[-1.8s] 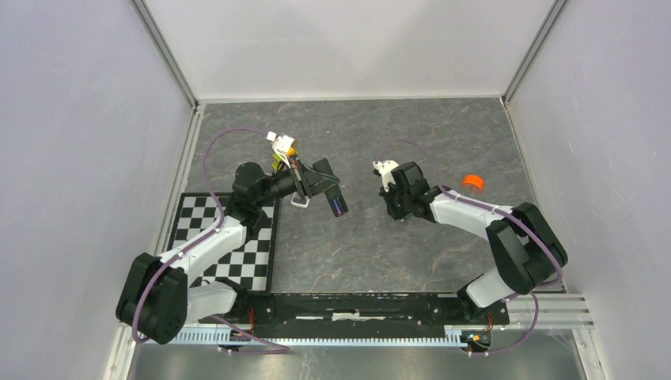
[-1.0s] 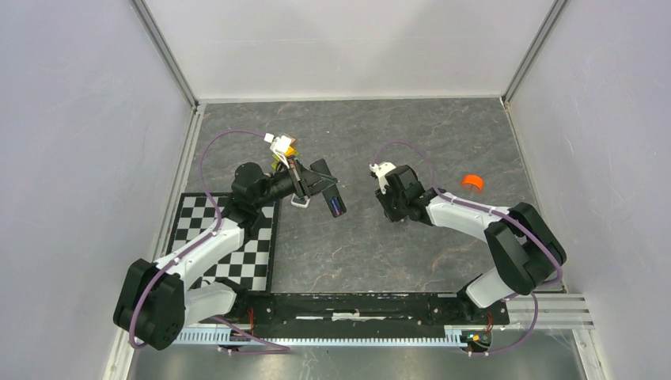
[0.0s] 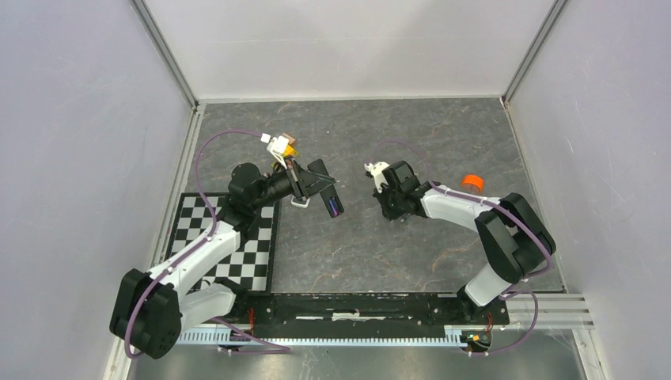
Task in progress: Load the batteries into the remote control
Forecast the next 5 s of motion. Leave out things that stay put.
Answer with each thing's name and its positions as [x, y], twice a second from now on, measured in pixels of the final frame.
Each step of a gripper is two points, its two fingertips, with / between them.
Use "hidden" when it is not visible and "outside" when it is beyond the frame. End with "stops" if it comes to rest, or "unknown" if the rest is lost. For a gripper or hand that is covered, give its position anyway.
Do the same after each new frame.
black remote control: [326, 188] [324, 187] [317, 185] [312, 185] [312, 186] [313, 186] [315, 187] [315, 188] [315, 188] [321, 190] [338, 201]
robot's left gripper: [333, 178]/[333, 179] [332, 177]/[332, 177] [324, 173]/[325, 173] [317, 174]/[317, 174] [320, 175]/[321, 176] [323, 175]/[324, 175] [321, 176]/[322, 176] [321, 177]/[322, 177] [321, 177]/[322, 177] [327, 180]/[327, 180] [344, 193]/[344, 193]
robot's right gripper: [385, 213]/[385, 213] [375, 233]/[375, 233] [372, 231]/[374, 226] [367, 219]/[377, 217] [370, 221]/[381, 225] [374, 215]/[384, 216] [383, 220]/[394, 213] [385, 220]/[388, 218] [386, 223]/[387, 221] [387, 219]/[387, 219] [373, 213]/[373, 213]

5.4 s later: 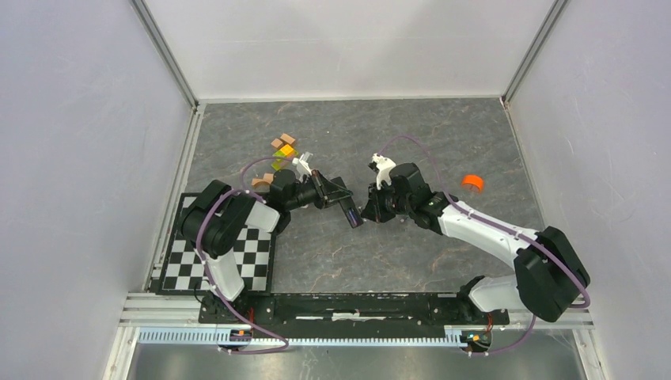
black remote control: [346, 203] [346, 201] [346, 200] [346, 194] [345, 183] [344, 176] [344, 171] stops
purple and blue battery: hidden [356, 215] [356, 214] [356, 207] [356, 195] [356, 187] [356, 183] stops
robot's left gripper: [351, 193]/[352, 193] [353, 192]/[353, 192] [353, 192]/[353, 192] [353, 185]/[353, 185] [352, 171]/[352, 170] [348, 161]/[348, 160] stops
robot's right gripper: [363, 213]/[363, 213] [360, 218]/[360, 217] [357, 217]/[360, 215] [354, 205]/[361, 202] [357, 188]/[370, 187] [369, 175]/[379, 176] [365, 175]/[371, 176] [361, 175]/[366, 176] stops

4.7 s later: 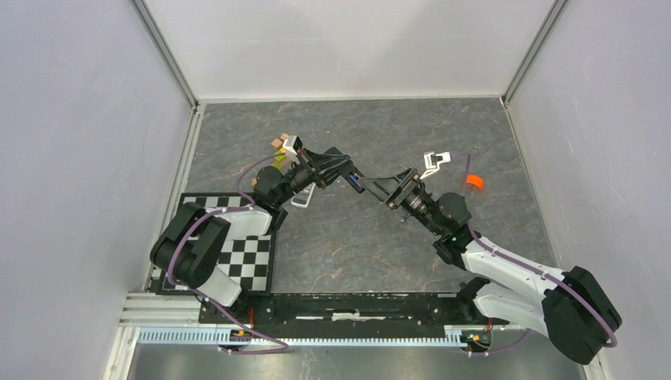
black remote control: [344, 170] [345, 171] [345, 172] [345, 174] [344, 177] [342, 178] [341, 180] [338, 184] [337, 185] stops
purple and blue battery: [356, 182] [356, 182] [356, 184] [356, 186] [356, 189] [354, 192] [354, 196] hidden hidden hidden hidden
robot's left gripper: [351, 158]/[350, 157] [351, 158]/[350, 157] [351, 161]/[350, 160] [350, 162]/[350, 161] [349, 165]/[349, 164] [347, 165]/[347, 165] [347, 169]/[347, 168] [344, 174]/[345, 174] stops
robot's right gripper: [360, 178]/[365, 180] [359, 180]/[361, 182] [354, 183]/[355, 186] [356, 186]/[357, 186] [357, 186]/[358, 186] [356, 185]/[358, 185] [357, 187]/[369, 183] [339, 196]/[360, 178] [338, 198]/[351, 188] [343, 196]/[352, 187] [338, 202]/[355, 182]

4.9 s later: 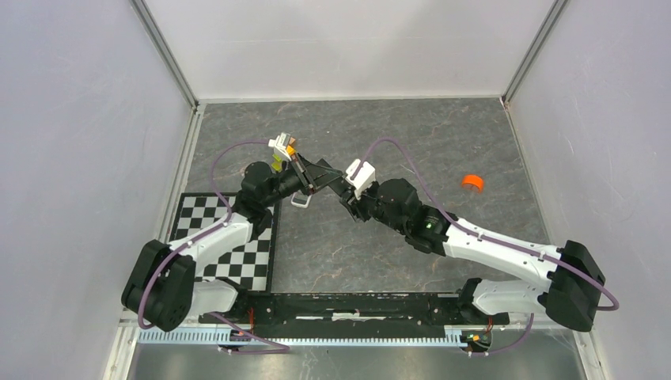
black remote control: [335, 186] [325, 189] [322, 191] [323, 193] [323, 192] [323, 192] [327, 198] [331, 203] stops
purple and blue battery: hidden [338, 200] [335, 202] [335, 204] [336, 204] [337, 204] [339, 210] [343, 216] stops
black battery cover: hidden hidden hidden hidden hidden hidden hidden [382, 201] [375, 216] [377, 221] [378, 226]
robot's left gripper: [341, 174]/[342, 173] [326, 176]/[327, 175] [322, 181]/[322, 180] [322, 184]/[323, 183] [324, 183]/[324, 182] [323, 182]/[324, 182] [328, 189]/[329, 188] [334, 196]/[335, 195] stops
robot's right gripper: [340, 199]/[350, 188] [367, 179]/[389, 164] [393, 188]/[413, 174] [401, 193]/[416, 181] [404, 195]/[414, 187] [408, 192]/[414, 188] [404, 193]/[410, 189] [381, 201]/[387, 196] [380, 227]/[386, 221] stops

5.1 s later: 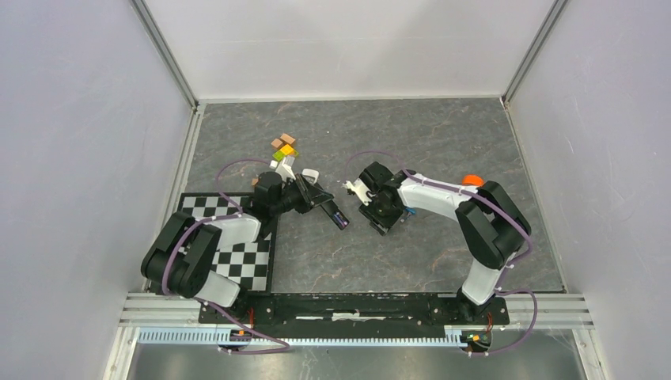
black remote control: [329, 206] [333, 203] [336, 202] [335, 205] [340, 211] [344, 217] [348, 223] stops
purple and blue battery: [340, 219] [343, 217] [346, 216] [346, 218] [351, 223] [357, 229] [362, 233] stops
black battery cover: [379, 227] [376, 227] [373, 227] [369, 227] [375, 232] [382, 237] [387, 242] stops
robot's left gripper: [331, 197]/[332, 196] [340, 194]/[341, 194] [338, 193]/[339, 193] [336, 195]/[337, 195] [337, 196]/[338, 196] [355, 204]/[356, 203] [339, 215]/[350, 208] [325, 224]/[342, 213] [315, 223]/[333, 214] [326, 219]/[344, 214] [333, 216]/[348, 212]
robot's right gripper: [383, 231]/[388, 225] [379, 230]/[383, 226] [371, 231]/[381, 220] [367, 225]/[373, 217] [368, 224]/[374, 218] [385, 240]/[392, 233] [386, 244]/[399, 231] [388, 248]/[402, 235] [394, 248]/[403, 239] stops

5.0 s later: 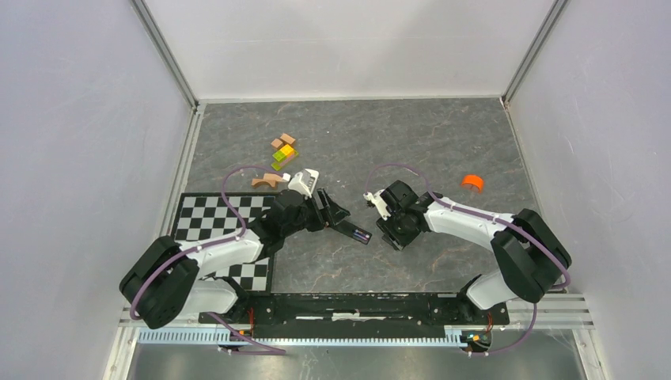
robot's left gripper: [332, 217]/[348, 212] [342, 219]/[355, 216] [343, 219]/[356, 215] [342, 218]/[355, 215] [342, 219]/[355, 215] [346, 221]/[358, 218] [346, 220]/[357, 217] [344, 217]/[355, 213] stops
robot's right gripper: [396, 246]/[402, 240] [392, 243]/[399, 236] [390, 245]/[402, 234] [392, 244]/[400, 236] [391, 243]/[399, 235] [391, 242]/[397, 235] [388, 239]/[393, 234] [385, 242]/[393, 232] [387, 240]/[393, 234] [385, 238]/[392, 230] [382, 244]/[393, 230]

